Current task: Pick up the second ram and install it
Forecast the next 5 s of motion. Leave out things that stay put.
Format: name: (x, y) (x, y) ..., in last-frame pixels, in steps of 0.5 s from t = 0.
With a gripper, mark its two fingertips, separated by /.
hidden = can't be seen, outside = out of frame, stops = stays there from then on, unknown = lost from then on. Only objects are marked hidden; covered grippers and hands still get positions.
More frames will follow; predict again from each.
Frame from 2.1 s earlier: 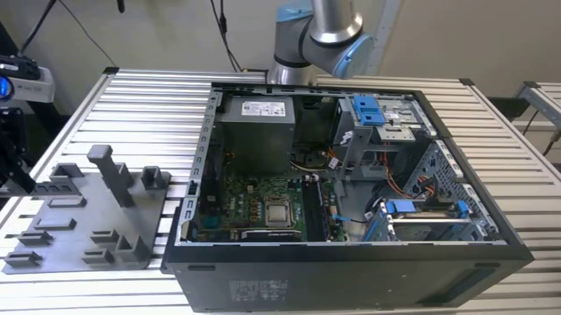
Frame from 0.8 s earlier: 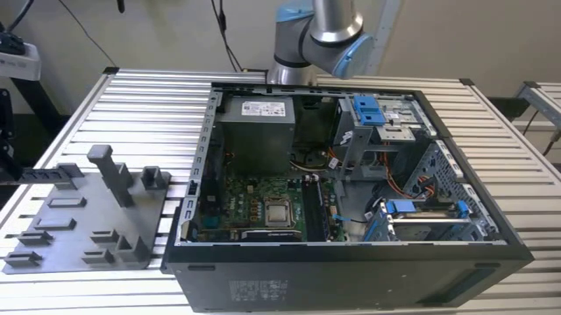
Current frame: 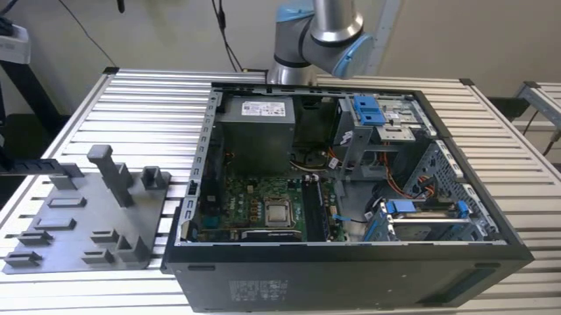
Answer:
RAM stick: (9, 167) (2, 160) (0, 153) (0, 146) (0, 140) (0, 140) (0, 140) (0, 140) (2, 140) (6, 140) (19, 140)
gripper: (1, 171)/outside outside outside outside outside outside outside outside outside (1, 144)/outside (16, 144)/(14, 146)

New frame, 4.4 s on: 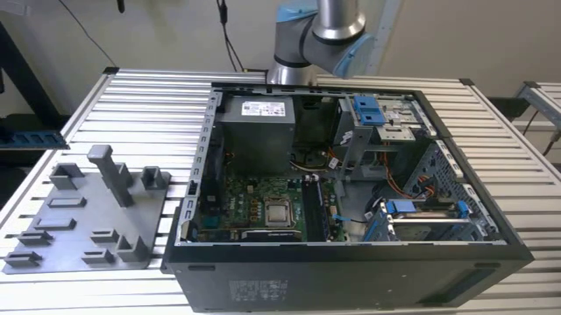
RAM stick: (4, 140) (16, 140) (29, 140) (41, 140) (53, 140) (64, 140) (76, 140) (88, 140) (100, 140) (111, 140) (124, 140)
gripper: outside (13, 144)/(11, 146) (28, 143)/(26, 146) (41, 143)/(39, 146) (53, 143)/(51, 146) (64, 143)/(63, 145) (76, 143)/(75, 145) (89, 143)/(88, 145) (101, 143)/(100, 145) (114, 142)/(113, 145) (128, 142)/(127, 145)

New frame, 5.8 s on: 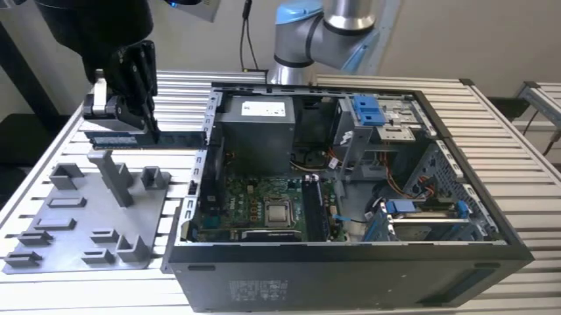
RAM stick: (146, 140) (159, 140) (172, 140) (188, 140) (203, 140) (217, 140) (231, 141) (245, 141) (257, 141) (270, 141) (284, 141)
gripper: (149, 142)/(149, 144) (162, 142)/(162, 144) (175, 142)/(175, 144) (190, 141)/(190, 144) (205, 141)/(205, 143) (220, 141)/(219, 143) (234, 141)/(234, 143) (248, 141)/(248, 143) (260, 140)/(260, 143) (273, 140)/(273, 142) (286, 140)/(286, 142)

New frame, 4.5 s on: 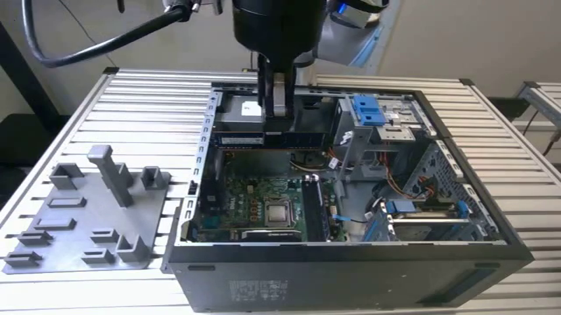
RAM stick: (270, 141) (284, 141) (297, 141) (309, 141) (322, 141) (334, 141) (342, 141) (346, 141) (346, 141) (345, 137) (344, 134)
gripper: (273, 140)/(273, 142) (286, 140)/(286, 142) (299, 140)/(299, 142) (312, 140)/(312, 142) (324, 140)/(325, 142) (336, 139)/(337, 142) (346, 139)/(346, 141) (347, 139)/(347, 141) (347, 139)/(348, 141) (346, 136)/(346, 138) (345, 133)/(345, 135)

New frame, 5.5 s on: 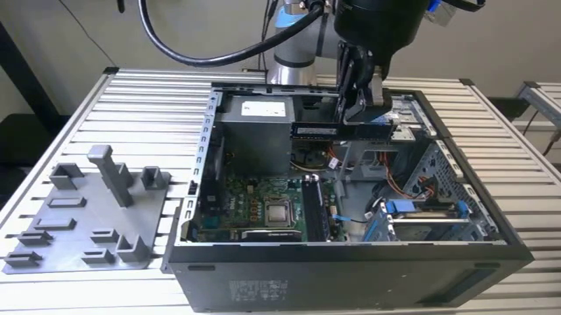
RAM stick: (342, 131) (340, 126) (339, 120) (337, 115) (335, 109) (334, 105) (333, 101) stops
gripper: (343, 130)/(344, 132) (341, 124)/(342, 126) (339, 118)/(340, 120) (337, 112)/(338, 114) (335, 108)/(336, 109) (334, 103)/(334, 105) (332, 100)/(333, 102) stops

